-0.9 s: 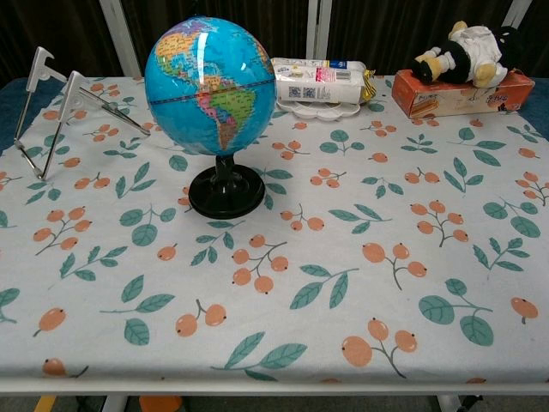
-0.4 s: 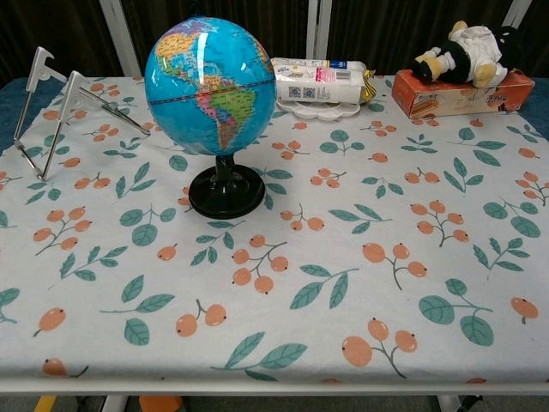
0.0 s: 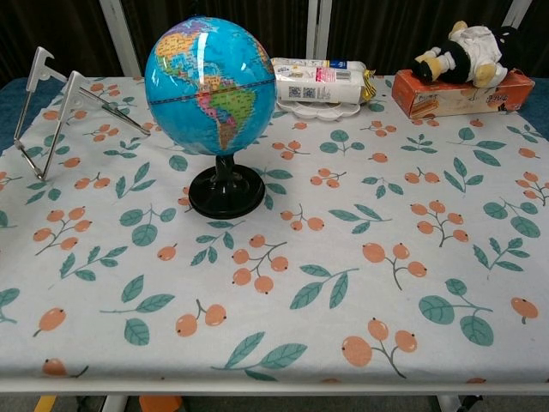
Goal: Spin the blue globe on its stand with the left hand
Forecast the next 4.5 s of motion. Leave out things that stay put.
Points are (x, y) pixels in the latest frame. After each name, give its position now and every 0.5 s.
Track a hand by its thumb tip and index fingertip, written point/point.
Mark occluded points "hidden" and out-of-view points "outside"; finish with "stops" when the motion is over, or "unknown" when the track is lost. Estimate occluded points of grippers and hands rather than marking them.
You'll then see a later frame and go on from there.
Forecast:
left robot hand: outside (86, 149)/(116, 0) (132, 158)/(209, 19) (137, 169)/(225, 44) (117, 173)/(202, 51) (56, 161)/(130, 40) (106, 155)/(187, 12) (142, 159)/(231, 30) (131, 166)/(219, 43) (44, 174)/(108, 53)

